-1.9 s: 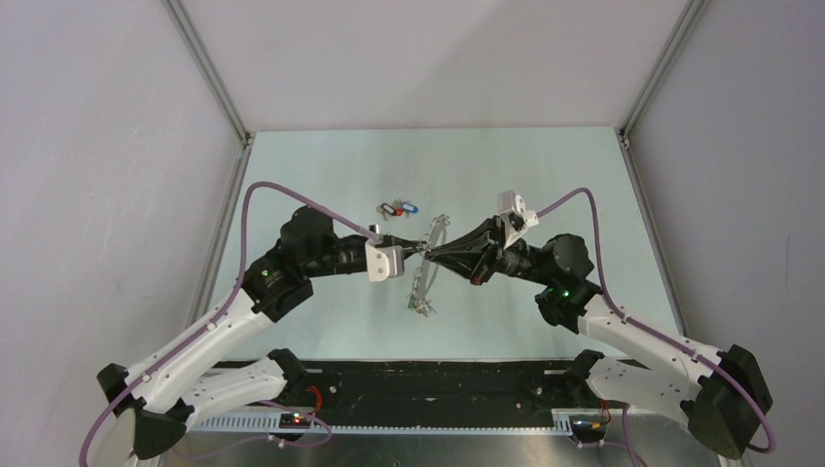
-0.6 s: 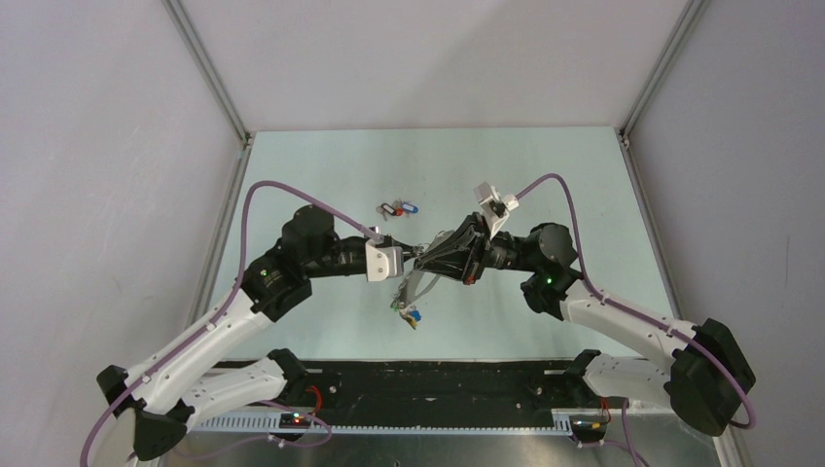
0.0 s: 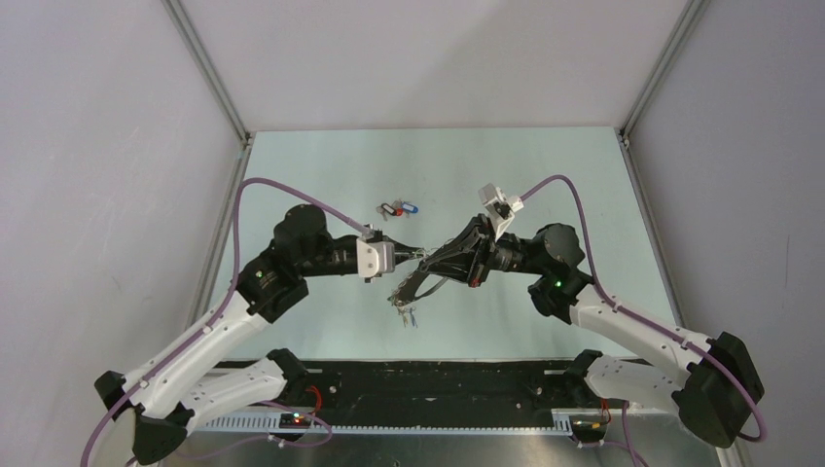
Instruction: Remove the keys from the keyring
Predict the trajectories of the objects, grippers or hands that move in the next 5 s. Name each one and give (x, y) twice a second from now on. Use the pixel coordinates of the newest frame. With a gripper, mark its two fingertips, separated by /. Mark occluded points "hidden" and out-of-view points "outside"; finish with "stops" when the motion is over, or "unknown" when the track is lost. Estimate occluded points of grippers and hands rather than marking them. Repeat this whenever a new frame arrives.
large metal keyring with tagged keys: (420, 279) (418, 275) (419, 271) (419, 266) (431, 263) (438, 263) (445, 267) (445, 268) (438, 263) (427, 260) (418, 266)
key with green tag: (418, 252) (421, 249) (425, 247) (428, 245) (432, 246) (436, 245) (438, 244) (438, 245) (443, 238) (434, 237) (419, 247)
robot's left gripper: (424, 254)/(424, 254) (425, 250)/(425, 250) (429, 249)/(429, 249) (434, 246)/(434, 246) (436, 248)/(436, 248) (441, 247)/(441, 247) (446, 249)/(446, 249) (446, 248)/(446, 248) (449, 243)/(449, 243) (437, 239)/(437, 239) (421, 257)/(421, 257)
robot's right gripper: (419, 265)/(419, 265) (421, 263)/(421, 263) (424, 260)/(424, 260) (434, 254)/(434, 254) (441, 251)/(441, 251) (443, 251)/(443, 251) (444, 250)/(444, 250) (440, 251)/(440, 251) (439, 252)/(439, 252) (429, 245)/(429, 245) (420, 261)/(420, 261)

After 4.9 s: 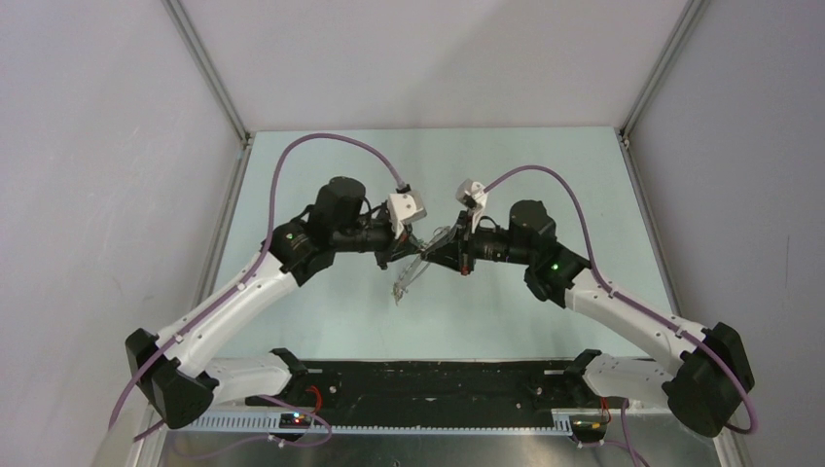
large metal keyring with tagged keys: (416, 266) (428, 272) (414, 270) (428, 285) (423, 284) (414, 286) (427, 284) (423, 280) (416, 264) (427, 267) (424, 266)
key with green tag: (419, 246) (415, 254) (408, 262) (411, 269) (411, 267) (414, 272) (416, 273) (415, 279) (413, 257) stops
robot's left gripper: (424, 250)/(424, 250) (424, 253)/(424, 253) (418, 257)/(418, 257) (419, 266)/(419, 266) (420, 262)/(420, 262) (423, 268)/(423, 268) (426, 271)/(426, 271) (426, 276)/(426, 276) (424, 260)/(424, 260) (419, 247)/(419, 247) (421, 249)/(421, 249)
robot's right gripper: (421, 255)/(421, 255) (430, 257)/(437, 244) (439, 276)/(446, 260) (423, 273)/(430, 256) (422, 272)/(430, 253) (422, 270)/(429, 253) (423, 265)/(423, 265) (424, 280)/(424, 280) (424, 287)/(430, 271) (442, 261)/(455, 237) (434, 265)/(443, 244)

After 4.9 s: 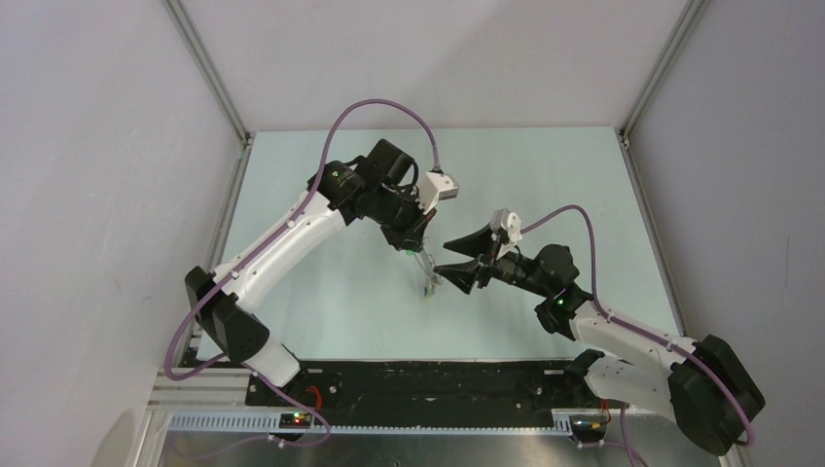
robot's right gripper: (435, 265)/(444, 244) (437, 247)/(445, 232) (429, 248)/(432, 234) (423, 251)/(424, 240) (421, 246)/(422, 240) (420, 247)/(420, 247) (417, 257)/(417, 257) (407, 289)/(408, 285) (431, 271)/(439, 250) (425, 265)/(434, 242) (421, 257)/(429, 239)

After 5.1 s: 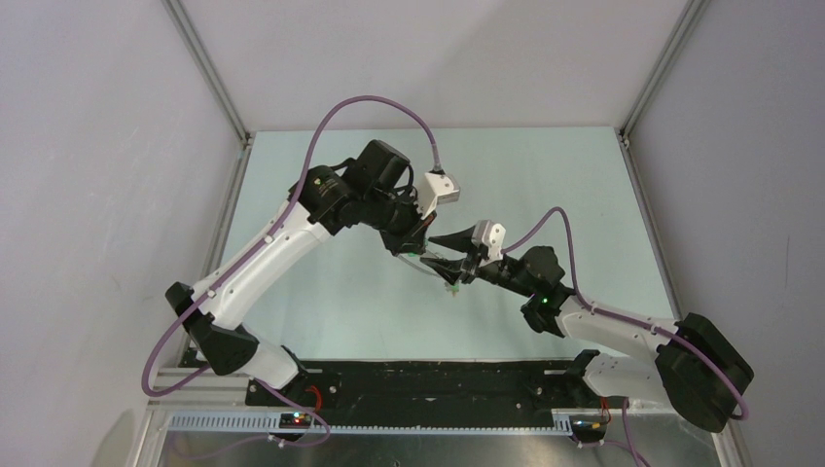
large metal keyring with tagged keys: (423, 262) (415, 260) (415, 272) (411, 271) (415, 263) (420, 270) (413, 263) (415, 263) (419, 268) (414, 280) (415, 305)
robot's left gripper: (424, 251)/(424, 251) (424, 253)/(424, 253) (421, 261)/(421, 261) (414, 269)/(414, 269) (422, 254)/(422, 254) (423, 252)/(423, 252) (423, 252)/(423, 252) (423, 251)/(423, 251) (424, 251)/(424, 251) (421, 258)/(421, 258) (420, 260)/(420, 260)
robot's right gripper: (421, 256)/(428, 238) (420, 253)/(423, 244) (418, 263)/(421, 254) (414, 275)/(416, 269) (425, 275)/(437, 244) (432, 264)/(440, 240) (425, 258)/(430, 236) (423, 255)/(425, 244) (422, 252)/(423, 249) (420, 263)/(420, 261) (415, 288)/(421, 263)

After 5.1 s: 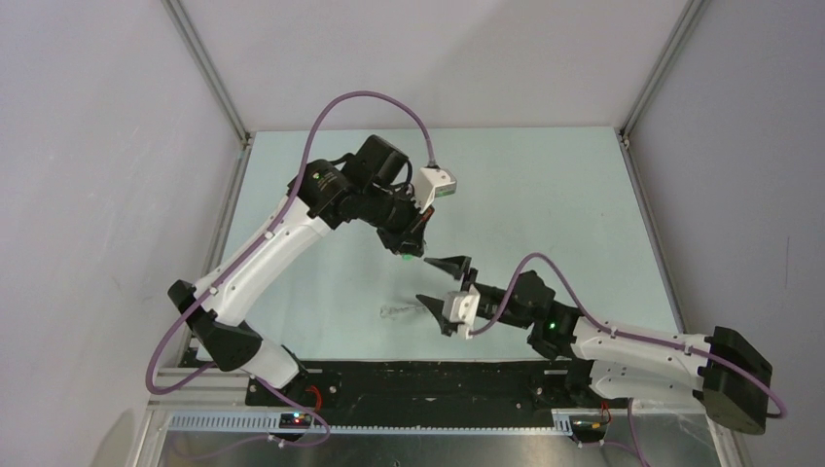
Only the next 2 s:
large metal keyring with tagged keys: (415, 310) (429, 343) stops
key with green tag: (407, 255) (407, 248) (404, 229) (392, 203) (392, 206)
robot's left gripper: (422, 253)/(422, 253) (423, 244)/(423, 244) (420, 213)/(420, 213) (395, 197)/(406, 199) (370, 174)/(403, 177)
robot's right gripper: (417, 293)/(424, 259) (433, 276)/(445, 244) (464, 252)/(486, 238) (484, 239)/(515, 231) (502, 214)/(538, 213)

